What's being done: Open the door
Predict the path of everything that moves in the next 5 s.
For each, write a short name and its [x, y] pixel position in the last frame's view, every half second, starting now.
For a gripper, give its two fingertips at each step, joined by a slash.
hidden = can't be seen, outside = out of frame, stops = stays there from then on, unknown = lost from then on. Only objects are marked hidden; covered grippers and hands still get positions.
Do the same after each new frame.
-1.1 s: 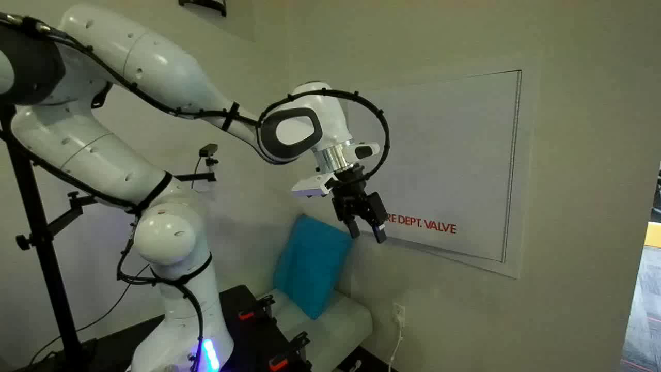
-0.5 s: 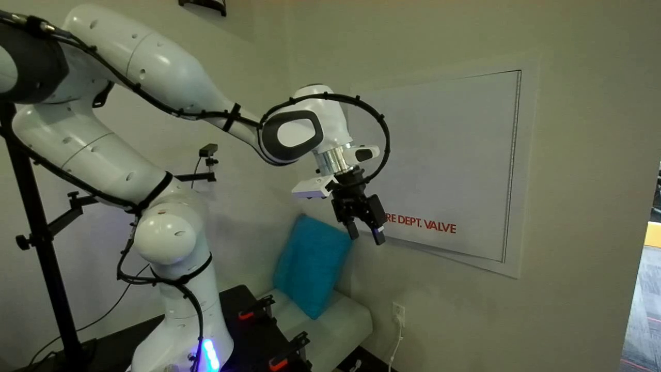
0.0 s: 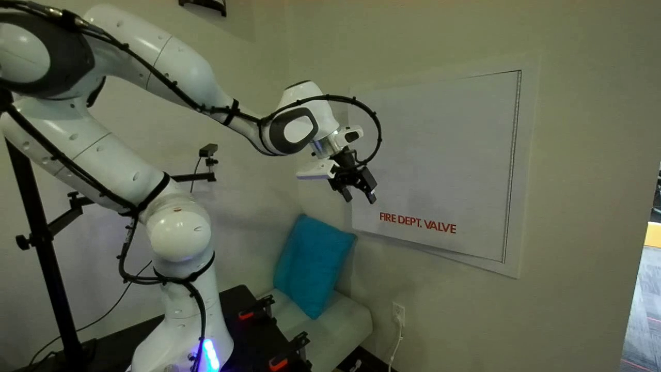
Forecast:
gripper: [374, 202]/[352, 201] [366, 175]/[347, 175] [362, 170]/[345, 170] [357, 165]/[339, 165] [348, 162]/[332, 159] [360, 153]/[344, 150] [346, 160]/[331, 156] [346, 162]/[331, 159] [356, 161]/[341, 157] [352, 167]/[338, 163] [352, 172]/[339, 167]

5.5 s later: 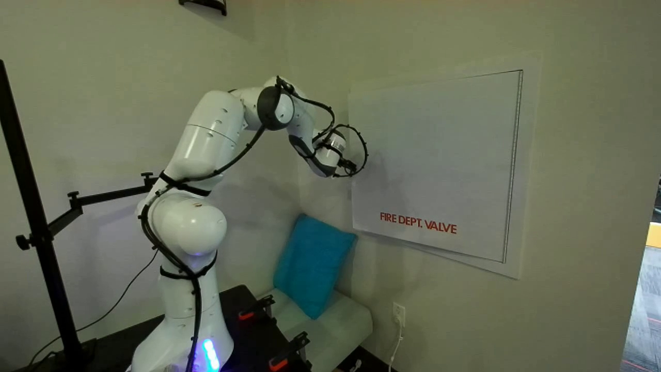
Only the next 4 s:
gripper: [355, 170]/[342, 166] [356, 171]/[347, 168] [354, 170]/[352, 170] [352, 171]/[350, 170] [347, 173]/[345, 172] [341, 175]/[339, 174] [338, 176]/[336, 176] [335, 177]/[333, 177] [333, 179]/[331, 178]

